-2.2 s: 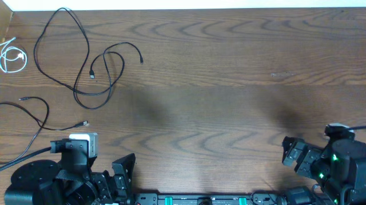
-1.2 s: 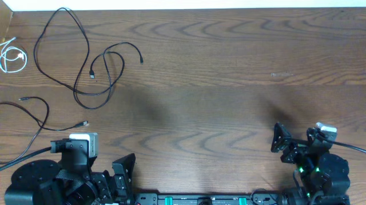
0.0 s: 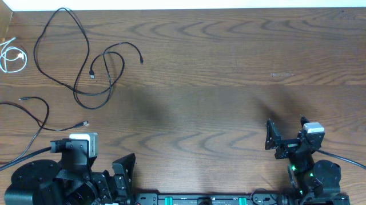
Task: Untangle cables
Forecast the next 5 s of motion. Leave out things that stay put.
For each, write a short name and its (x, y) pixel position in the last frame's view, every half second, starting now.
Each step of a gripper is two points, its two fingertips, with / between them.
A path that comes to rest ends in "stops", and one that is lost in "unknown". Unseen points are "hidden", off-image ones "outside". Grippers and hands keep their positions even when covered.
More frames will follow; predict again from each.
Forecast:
left gripper: (82, 151)/(134, 153) (82, 151)/(134, 153) (82, 151)/(134, 153) (82, 151)/(134, 153) (82, 151)/(134, 153) (82, 151)/(134, 153) (82, 151)/(134, 153) (83, 152)/(134, 154) (84, 155)/(135, 158) (89, 155)/(137, 159) (99, 144)/(141, 147)
right gripper: (269, 119)/(303, 116) (269, 116)/(303, 113) (269, 113)/(303, 110) (272, 112)/(306, 110) (271, 113)/(305, 110) stops

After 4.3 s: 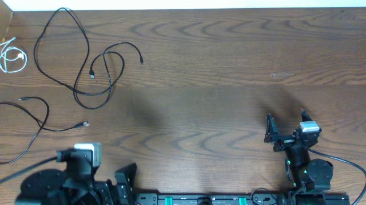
left gripper: (86, 159)/(136, 163) (94, 149)/(139, 152) (108, 135)/(145, 139) (114, 123)/(146, 129) (114, 114)/(145, 120) (112, 112)/(143, 117) (110, 113)/(140, 115) (109, 113)/(140, 115) (108, 113)/(138, 114) stops

